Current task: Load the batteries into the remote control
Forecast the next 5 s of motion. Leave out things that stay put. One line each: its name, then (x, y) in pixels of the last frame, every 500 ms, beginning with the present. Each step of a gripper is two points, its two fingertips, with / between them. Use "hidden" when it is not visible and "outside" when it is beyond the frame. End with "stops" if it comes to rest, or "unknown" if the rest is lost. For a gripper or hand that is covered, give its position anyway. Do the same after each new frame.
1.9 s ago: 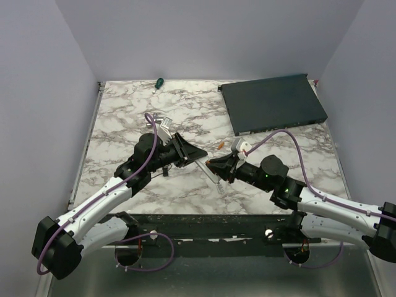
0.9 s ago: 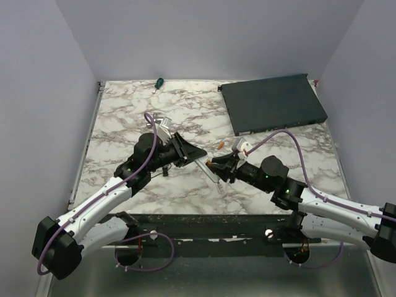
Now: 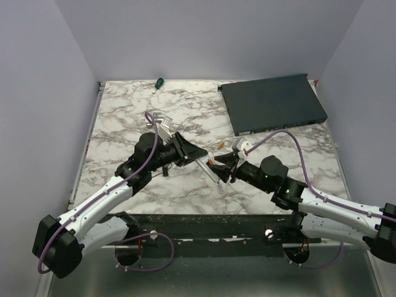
white remote control: (207, 166) (207, 166) (209, 168) (210, 174) (210, 181) (210, 184) stops
orange battery: (212, 165) (213, 166) (214, 169) (214, 176) (214, 184) (214, 188) stops
robot's left gripper: (205, 153)/(207, 151) (206, 154)/(208, 152) (207, 155)/(209, 153) (213, 158)/(214, 157) (215, 168)/(216, 168) (215, 171)/(217, 171) stops
robot's right gripper: (209, 165)/(214, 157) (209, 165)/(214, 157) (212, 166)/(217, 158) (221, 178)/(222, 167) (222, 186)/(222, 175) (216, 189)/(216, 179) (214, 187)/(213, 179) (213, 187)/(213, 181) stops

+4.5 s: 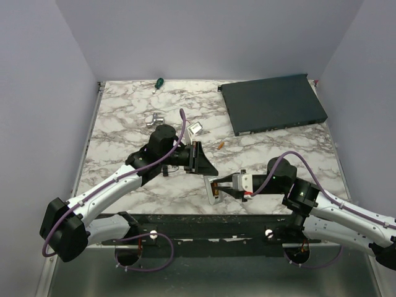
robot's left gripper: (217, 172)/(218, 172) (217, 172)/(218, 172) (217, 172)/(218, 173) (216, 172)/(218, 173) (216, 172)/(217, 172) (214, 171)/(215, 171) (211, 170)/(213, 170) (208, 170)/(209, 170) stops

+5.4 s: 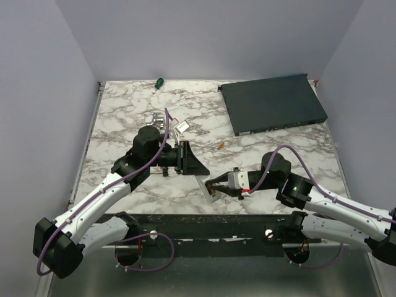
orange battery: (211, 189) (210, 187) (211, 184) (213, 182) (213, 182) (213, 181) (213, 180) (213, 182) (214, 184) (215, 187) (214, 190)
robot's right gripper: (207, 188)/(206, 185) (207, 188)/(206, 183) (209, 188)/(208, 178) (209, 189)/(208, 177) (209, 189)/(208, 177) (209, 188)/(208, 175) (208, 187)/(208, 174) (209, 188)/(209, 175) (209, 189)/(209, 176) (213, 193)/(212, 180) (212, 194)/(210, 183)

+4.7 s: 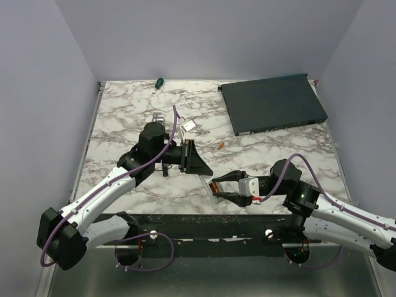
robot's right gripper: (213, 194)/(212, 181) (211, 193)/(210, 184) (211, 191)/(210, 186) (211, 192)/(211, 188) (213, 194)/(212, 185) (224, 173)/(231, 157) (217, 175)/(226, 166) (213, 183)/(220, 173) (213, 181)/(218, 174) (213, 179)/(217, 174) (214, 178)/(217, 174)

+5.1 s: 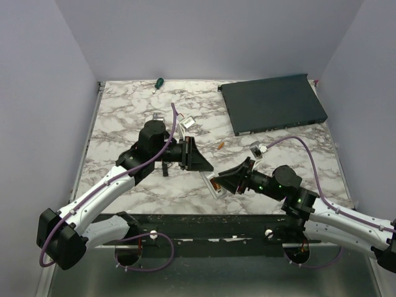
white remote control: (211, 181) (211, 180) (210, 172) (207, 166) (205, 163) (204, 162) (204, 161) (204, 159) stops
orange battery: (216, 184) (216, 183) (215, 177) (213, 172) (212, 170) (211, 168) (210, 168) (211, 165) stops
robot's left gripper: (212, 167)/(213, 168) (212, 167)/(214, 167) (212, 163)/(213, 163) (208, 157)/(210, 156) (206, 155)/(208, 155) stops
robot's right gripper: (214, 178)/(217, 174) (212, 181)/(218, 172) (208, 181)/(216, 170) (205, 179)/(216, 164) (206, 180)/(216, 165) (207, 179)/(214, 168) (206, 178)/(213, 169) (206, 176)/(213, 167) stops

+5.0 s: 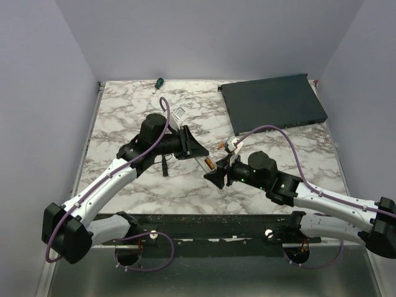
white remote control: (204, 158) (202, 158) (190, 169) (189, 172) (191, 179) (189, 177) (182, 169) (179, 168) (179, 166) (178, 164) (177, 163)
orange battery: (210, 163) (209, 164) (196, 171) (195, 175) (196, 185) (194, 182) (187, 173) (185, 173) (184, 170) (184, 166) (184, 165)
robot's left gripper: (206, 153)/(209, 152) (205, 153)/(207, 152) (190, 161)/(193, 160) (193, 162)/(195, 163) (196, 172)/(196, 175) (195, 171)/(196, 174) (184, 162)/(186, 164) (183, 162)/(185, 163) (182, 157)/(184, 158) (181, 154)/(183, 155) (180, 153)/(182, 154)
robot's right gripper: (205, 174)/(212, 165) (206, 171)/(217, 159) (219, 143)/(232, 142) (218, 137)/(230, 134) (221, 137)/(234, 126) (219, 150)/(220, 134) (222, 145)/(219, 132) (219, 145)/(218, 138) (207, 137)/(214, 131) (217, 133)/(229, 137) (215, 143)/(224, 145)

